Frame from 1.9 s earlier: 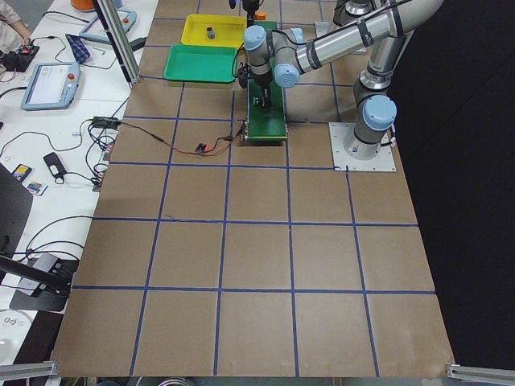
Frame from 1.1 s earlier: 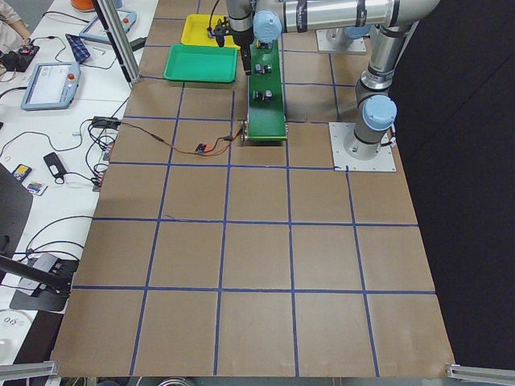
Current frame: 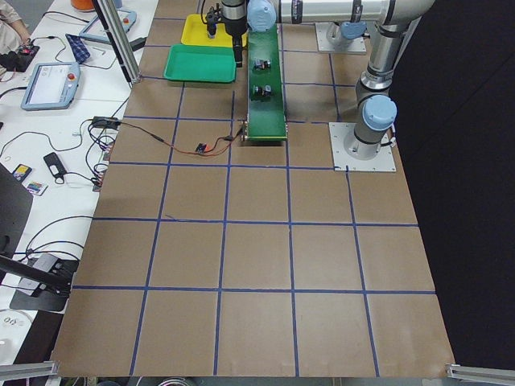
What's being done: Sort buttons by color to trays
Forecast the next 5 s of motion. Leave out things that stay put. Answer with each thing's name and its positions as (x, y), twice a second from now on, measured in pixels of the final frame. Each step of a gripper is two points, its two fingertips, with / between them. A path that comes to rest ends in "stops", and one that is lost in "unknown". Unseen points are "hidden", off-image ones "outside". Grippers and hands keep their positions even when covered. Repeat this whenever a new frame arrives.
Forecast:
green push button: (262, 64) (262, 61) (262, 58) (262, 56) (262, 54) (262, 51) (262, 48) (259, 44) (245, 41) (223, 37) (210, 38)
green push button: (262, 91) (262, 87) (261, 84) (261, 80) (261, 78) (261, 75) (261, 72) (261, 69) (261, 67) (261, 65) (261, 62)
robot's right gripper: (234, 26)/(235, 22) (215, 32)/(217, 27) (222, 22)/(225, 11) (245, 17)/(247, 7) (250, 37)/(251, 26) (254, 48)/(255, 37) (262, 54)/(262, 43) (261, 49)/(261, 44) (240, 37)/(241, 32) (218, 33)/(218, 29) (211, 39)/(212, 32)

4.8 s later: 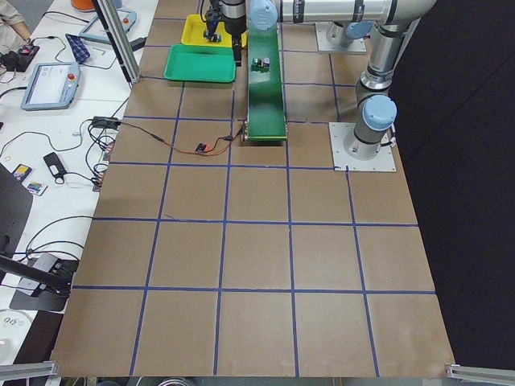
green push button: (210, 35) (209, 43) (209, 51) (208, 59) (208, 60) (208, 60) (208, 60) (208, 60) (208, 60) (206, 58) (204, 56)
green push button: (261, 64) (261, 61) (261, 58) (261, 56) (261, 53) (261, 51) (261, 48) (241, 39) (220, 29) (216, 40) (218, 59)
robot's right gripper: (211, 37)/(212, 32) (219, 42)/(220, 33) (248, 49)/(251, 39) (255, 45)/(259, 35) (259, 49)/(262, 39) (263, 54)/(266, 43) (263, 50)/(265, 44) (254, 41)/(255, 36) (229, 28)/(230, 23) (210, 30)/(212, 27) (210, 31)/(213, 25)

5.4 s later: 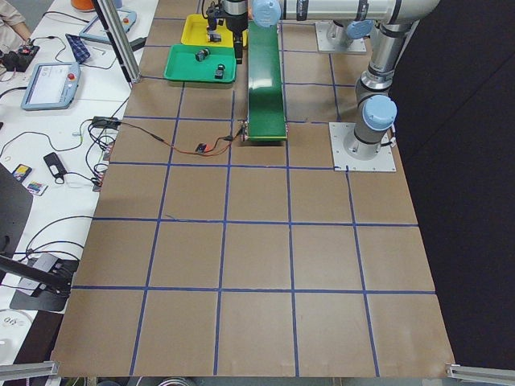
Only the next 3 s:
robot's right gripper: (221, 26)/(225, 18) (248, 14)/(252, 4) outside outside stops

